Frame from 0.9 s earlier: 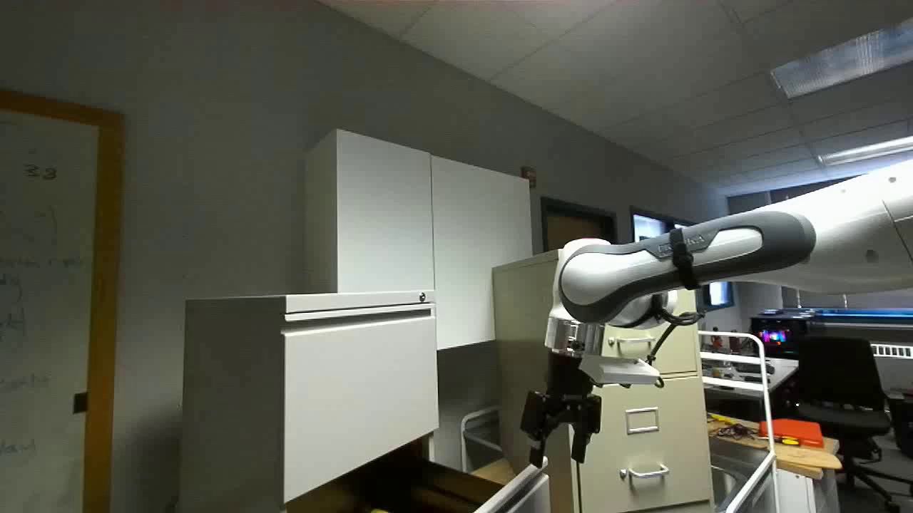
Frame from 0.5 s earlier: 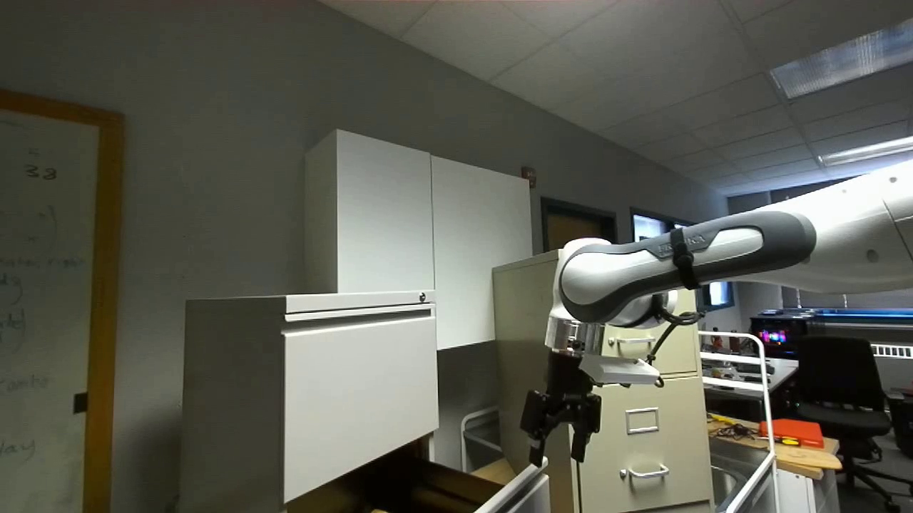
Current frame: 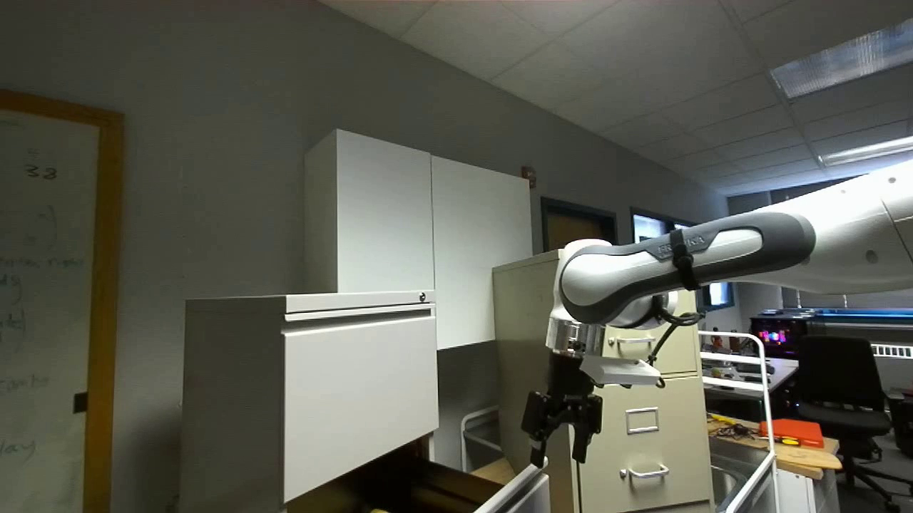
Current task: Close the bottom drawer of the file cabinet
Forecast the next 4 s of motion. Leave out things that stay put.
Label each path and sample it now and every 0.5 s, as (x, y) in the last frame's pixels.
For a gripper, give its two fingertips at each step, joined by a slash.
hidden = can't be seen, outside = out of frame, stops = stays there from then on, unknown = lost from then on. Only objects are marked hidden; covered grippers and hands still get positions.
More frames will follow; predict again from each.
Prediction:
light gray file cabinet drawer: (445, 492) (445, 492) (445, 492) (445, 492) (438, 491) (424, 489) (408, 489) (394, 489) (385, 489)
black robot gripper: (538, 466)/(579, 462) (555, 477)/(589, 475) (574, 497)/(587, 498) (553, 500)/(559, 503) (514, 485)/(520, 489) (479, 472)/(484, 477) (451, 463)/(455, 467) (429, 456)/(434, 460) (415, 452)/(419, 456)

